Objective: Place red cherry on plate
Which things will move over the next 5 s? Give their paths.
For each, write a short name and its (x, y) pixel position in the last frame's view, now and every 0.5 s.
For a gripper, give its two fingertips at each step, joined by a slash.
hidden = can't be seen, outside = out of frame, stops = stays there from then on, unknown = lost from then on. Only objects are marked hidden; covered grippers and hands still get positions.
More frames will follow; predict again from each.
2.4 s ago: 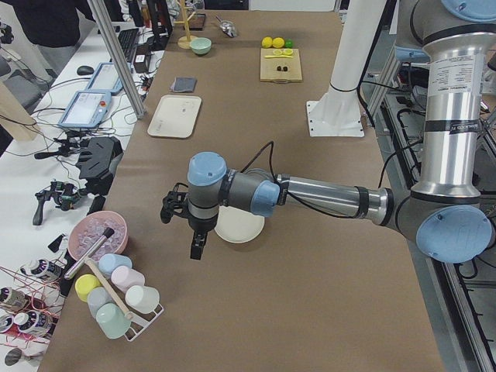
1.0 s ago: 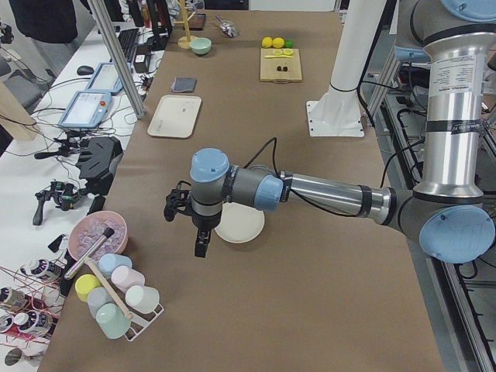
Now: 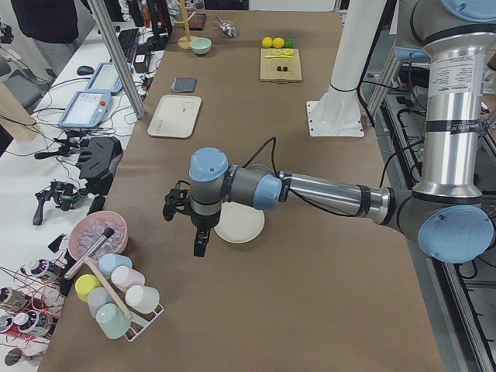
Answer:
round cream plate: (239, 222) (239, 222) (239, 222) (239, 221) (239, 219) (239, 217) (237, 213) (233, 208) (229, 203) (210, 155) (219, 126)
robot's left gripper: (201, 255)/(207, 229) (201, 255)/(207, 229) (201, 253)/(207, 228) (201, 244)/(209, 219) (199, 240)/(208, 217) (215, 248)/(221, 226) (224, 247)/(229, 227) (230, 241)/(230, 239) (222, 230)/(222, 229) (201, 185)/(201, 184) (215, 138)/(215, 137)

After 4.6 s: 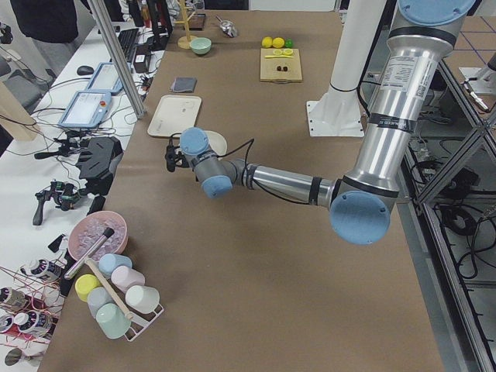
round cream plate: (206, 144) (223, 121) (238, 106) (249, 113) stops
robot's left gripper: (201, 172)/(201, 171) (221, 131)/(221, 130) (247, 120)/(247, 119) (254, 126)/(254, 126) (254, 128)/(254, 124) (238, 132)/(236, 117) (207, 142)/(210, 125) (200, 152)/(204, 135) (201, 158)/(206, 141) stops
robot's right gripper: (238, 2)/outside (238, 2)/outside (238, 2)/outside (236, 2)/outside (235, 11)/(238, 5) (241, 26)/(245, 20) (256, 51)/(260, 44) (273, 59)/(275, 53) (280, 64)/(281, 57) (284, 67)/(284, 60) (284, 66)/(284, 64)

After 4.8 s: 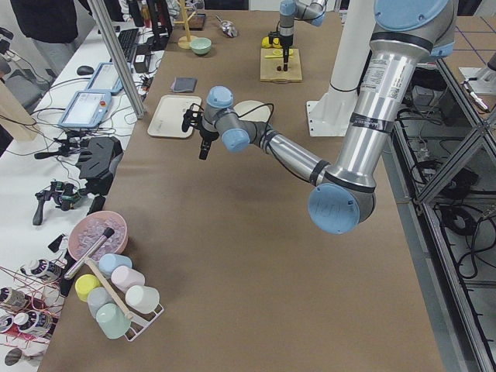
pair of dark red cherries: (282, 68) (279, 66) (271, 67) (259, 72) (258, 84) (258, 98) (258, 112) stops
robot's left gripper: (202, 159)/(207, 141) (202, 158)/(207, 141) (202, 159)/(207, 142) (195, 175)/(204, 158) (195, 200)/(206, 181) (200, 212)/(210, 193) (203, 216)/(213, 196) (201, 218)/(211, 197) (196, 236)/(207, 213) (198, 253)/(209, 228) (200, 260)/(211, 234)
robot's right gripper: (285, 67)/(285, 62) (283, 64)/(283, 64) (276, 59)/(276, 59) (262, 67)/(262, 67) (251, 87)/(251, 87) (254, 101)/(254, 101) (254, 105)/(254, 100) (237, 80)/(239, 71) (230, 42)/(229, 34) (237, 13)/(236, 6) (242, 5)/outside

